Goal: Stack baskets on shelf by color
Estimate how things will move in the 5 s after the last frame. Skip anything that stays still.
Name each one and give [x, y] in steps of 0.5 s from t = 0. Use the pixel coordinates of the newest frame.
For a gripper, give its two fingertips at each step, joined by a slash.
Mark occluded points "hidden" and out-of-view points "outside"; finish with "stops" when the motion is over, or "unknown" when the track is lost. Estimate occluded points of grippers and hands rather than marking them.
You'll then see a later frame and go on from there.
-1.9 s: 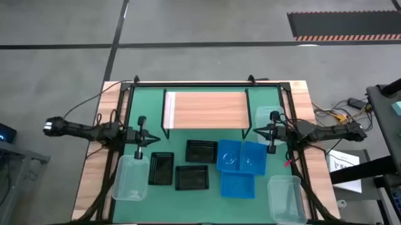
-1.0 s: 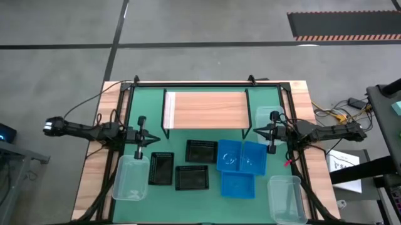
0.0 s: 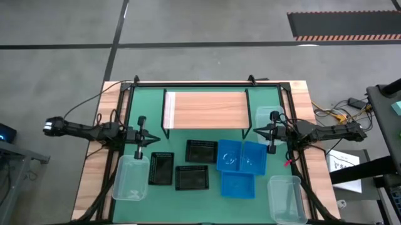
robot's left gripper: [161, 140]/[161, 140] [161, 140]/[161, 140] [161, 140]/[161, 140] [158, 138]/[158, 138] [149, 131]/[149, 131] [142, 126]/[142, 126] [136, 123]/[136, 123] stops
robot's right gripper: [251, 132]/[251, 132] [251, 132]/[251, 132] [251, 131]/[251, 131] [253, 122]/[253, 122] [257, 124]/[257, 124] [250, 140]/[250, 140] [235, 164]/[235, 164] [240, 183]/[240, 183] [254, 190]/[254, 190] [255, 190]/[252, 188] [256, 188]/[250, 186]

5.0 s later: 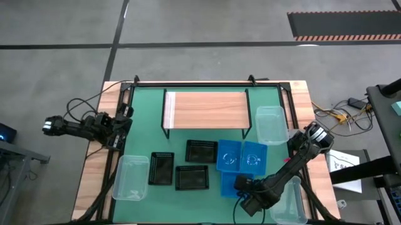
blue plastic basket: [237, 185] [237, 185] [234, 188] [230, 177] [230, 139] [229, 108] [227, 107] [223, 107] [219, 109] stops
robot's right gripper: [256, 188]/[250, 186] [254, 188]/[248, 186] [250, 191]/[250, 191] [238, 201]/[238, 201] [213, 160]/[213, 160] [226, 122]/[226, 122] [224, 120]/[224, 120] [219, 123]/[219, 122] [214, 120]/[215, 114] [231, 100]/[231, 100] [233, 107]/[233, 107]

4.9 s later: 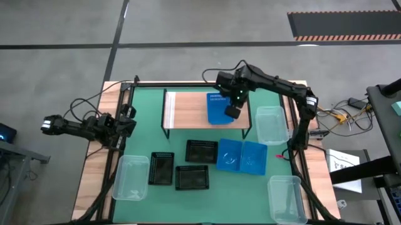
blue plastic basket: [220, 109] [215, 108] [211, 108] [207, 108] stops
robot's left gripper: [140, 125]/[140, 125] [140, 125]/[140, 125] [140, 125]/[140, 125] [145, 127]/[145, 127] [155, 130]/[155, 130] [170, 138]/[170, 138] [179, 144]/[179, 144] [186, 149]/[186, 149] [189, 150]/[189, 150] [190, 164]/[190, 164] [158, 205]/[158, 205]
robot's right gripper: [236, 105]/[236, 105] [225, 109]/[225, 109] [222, 108]/[222, 108] [226, 120]/[226, 120] [225, 155]/[225, 155] [222, 158]/[222, 158] [228, 139]/[228, 139] [240, 136]/[240, 136] [250, 132]/[250, 132] stops

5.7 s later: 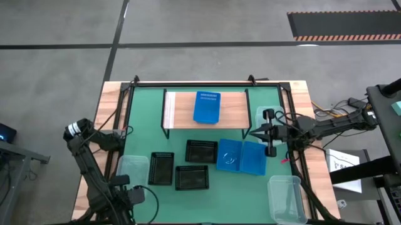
clear plastic container: [132, 178] [132, 178] [132, 178] [128, 181] [145, 168] [161, 154] [177, 140] [175, 112] [173, 105] stops
robot's left gripper: [128, 203]/[128, 203] [131, 198]/[131, 207] [136, 197]/[136, 204] [135, 204]/[135, 205] [142, 210]/[142, 210] [149, 206]/[149, 207] [176, 159]/[176, 159] [185, 126]/[185, 126] [174, 122]/[174, 122] [180, 128]/[180, 128] [186, 126]/[186, 126]

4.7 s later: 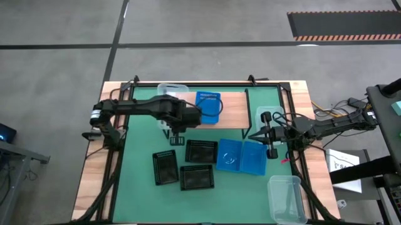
clear plastic container: [172, 106] [176, 107] [179, 108] [182, 108] stops
robot's left gripper: [182, 127]/[182, 127] [190, 125]/[190, 125] [190, 125]/[190, 125] [192, 123]/[192, 126] [199, 131]/[198, 137] [196, 154]/[195, 159] [177, 139]/[178, 145] [173, 137]/[174, 142] stops
robot's right gripper: [248, 137]/[248, 137] [248, 137]/[248, 137] [248, 137]/[248, 137] [248, 137]/[248, 137] [248, 137]/[248, 137] [241, 132]/[241, 132] [232, 109]/[232, 109] [228, 100]/[228, 100] [223, 97]/[223, 97] [227, 102]/[227, 102] [226, 111]/[226, 111]

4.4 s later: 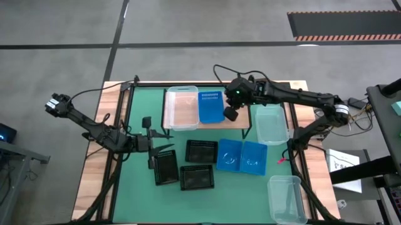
black plastic basket: [197, 178] [197, 178] [197, 178] [197, 178] [197, 178] [197, 178] [197, 178] [197, 178] [197, 178] [197, 173] [192, 162]
robot's right gripper: [226, 101]/[226, 101] [226, 109]/[226, 109] [225, 114]/[225, 114] [227, 133]/[227, 133] [228, 156]/[228, 156] [222, 167]/[221, 163] [219, 174]/[214, 171] [215, 177]/[210, 176] [213, 182]/[210, 181] [210, 183]/[210, 183] [203, 178]/[202, 178]

